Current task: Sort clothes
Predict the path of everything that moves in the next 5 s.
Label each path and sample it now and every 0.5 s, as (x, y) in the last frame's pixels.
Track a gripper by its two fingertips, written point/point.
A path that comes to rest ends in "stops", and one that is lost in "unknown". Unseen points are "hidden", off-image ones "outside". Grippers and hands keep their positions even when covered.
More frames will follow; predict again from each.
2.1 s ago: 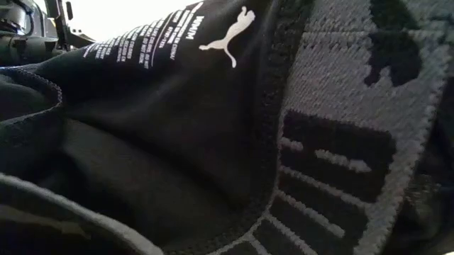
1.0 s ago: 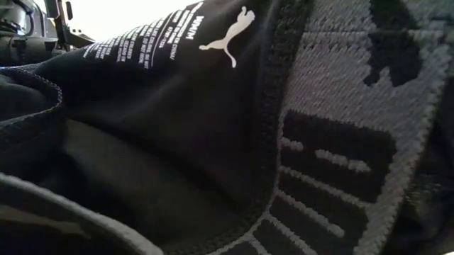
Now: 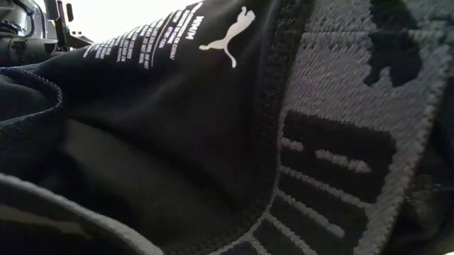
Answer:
black robot gripper: (105, 48)/(99, 57) (105, 49)/(99, 57) (105, 49)/(99, 57) (105, 49)/(99, 57) (105, 49)/(99, 57) (105, 51)/(100, 59) (106, 52)/(100, 59) (106, 48)/(100, 57) (100, 52)/(92, 59) (97, 62)/(82, 69) (106, 64)/(89, 74)

